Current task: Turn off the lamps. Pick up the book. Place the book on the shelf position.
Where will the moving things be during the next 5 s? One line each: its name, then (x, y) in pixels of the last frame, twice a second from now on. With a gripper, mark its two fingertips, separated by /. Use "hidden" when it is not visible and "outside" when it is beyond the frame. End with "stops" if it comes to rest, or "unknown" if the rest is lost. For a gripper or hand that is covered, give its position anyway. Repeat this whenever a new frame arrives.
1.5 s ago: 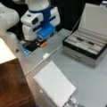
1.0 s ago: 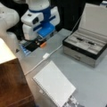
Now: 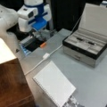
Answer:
gripper: (33, 36)/(43, 30) (33, 35)/(42, 28) (35, 35)/(44, 28) (36, 36)/(45, 30) (37, 39)/(46, 33) (39, 38)/(45, 34) (43, 37)/(43, 37) (44, 39)/(44, 39) (45, 41)/(45, 41) (46, 46)/(46, 46) (47, 52)/(47, 52)

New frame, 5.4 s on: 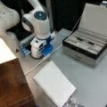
gripper: (46, 53)/(46, 53) (46, 53)/(46, 53) (47, 54)/(47, 54) (49, 54)/(49, 54) (49, 53)/(49, 53) (46, 51)/(46, 51) (44, 47)/(44, 47) (43, 45)/(43, 45) (43, 42)/(44, 41) (40, 42)/(47, 37) (38, 41)/(48, 35)

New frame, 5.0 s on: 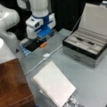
gripper: (38, 41)/(48, 35) (39, 38)/(48, 31) (37, 36)/(47, 30) (36, 36)/(47, 29) (37, 40)/(49, 34) (41, 47)/(51, 42) (46, 48)/(55, 47) (51, 50)/(57, 51) (56, 58)/(61, 59) (57, 58)/(61, 61) (60, 63)/(62, 66)

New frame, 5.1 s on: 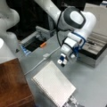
gripper: (60, 63)/(62, 66) (59, 67)/(61, 70) (58, 67)/(59, 70) (57, 67)/(56, 69) (57, 68)/(55, 69) (57, 68)/(54, 68) (57, 68)/(54, 68) (57, 68)/(54, 68) (55, 68)/(55, 69) (55, 69)/(54, 69) (55, 67)/(54, 67)

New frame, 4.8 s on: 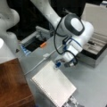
white spiral notebook: (54, 84) (55, 80) (56, 76) (58, 71) (60, 64) (61, 55) (59, 52) (55, 47) (49, 43) (38, 40) (26, 43)
gripper: (55, 68)/(54, 68) (56, 64)/(55, 64) (58, 60)/(58, 61) (62, 55)/(61, 55) (64, 46)/(64, 46) (66, 37)/(65, 38) (64, 33)/(63, 34) (61, 28)/(60, 29) (57, 24)/(57, 24) (48, 21)/(47, 21) (38, 24)/(37, 24)

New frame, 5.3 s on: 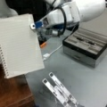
white spiral notebook: (19, 45) (4, 52) (1, 52) (0, 52) (1, 56) (1, 60) (1, 64) (1, 68) stops
gripper: (31, 27)/(30, 27) (14, 35)/(14, 35) (3, 36)/(3, 36) (3, 35)/(3, 35) (5, 40)/(5, 40) (6, 45)/(6, 45) (5, 46)/(5, 46) (6, 46)/(6, 46) (13, 42)/(14, 43) (33, 30)/(35, 30) (47, 35)/(55, 30)

